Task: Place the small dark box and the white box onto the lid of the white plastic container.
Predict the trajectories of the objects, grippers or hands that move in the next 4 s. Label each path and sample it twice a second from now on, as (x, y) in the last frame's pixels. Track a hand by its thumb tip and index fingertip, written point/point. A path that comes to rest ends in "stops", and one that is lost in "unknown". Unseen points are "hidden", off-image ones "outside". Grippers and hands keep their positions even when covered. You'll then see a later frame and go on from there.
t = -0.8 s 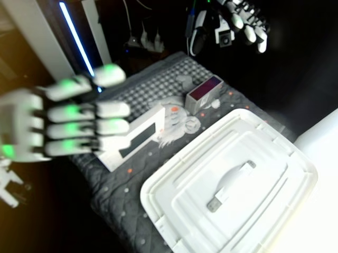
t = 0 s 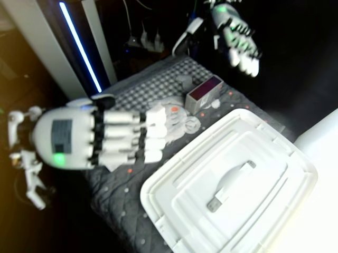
small dark box: (204, 94) (204, 94) (204, 94) (205, 94) (206, 93) (209, 91) (224, 99) (260, 113) (272, 187)
white box with dark picture: (131, 137) (131, 137) (131, 137) (131, 137) (133, 137) (138, 136) (154, 138) (183, 172) (199, 206)
left robot hand: (113, 101)/(165, 116) (116, 109)/(162, 122) (118, 116)/(160, 128) (120, 123)/(157, 132) (118, 124)/(150, 129) (118, 123)/(148, 125) (131, 127)/(166, 134) (163, 160)/(215, 169) (176, 161)/(240, 159)
right robot hand: (175, 55)/(234, 65) (176, 63)/(226, 80) (176, 72)/(218, 95) (179, 79)/(212, 107) (191, 79)/(209, 103) (202, 79)/(208, 100) (216, 86)/(224, 109) (244, 104)/(274, 128) (232, 115)/(287, 139)

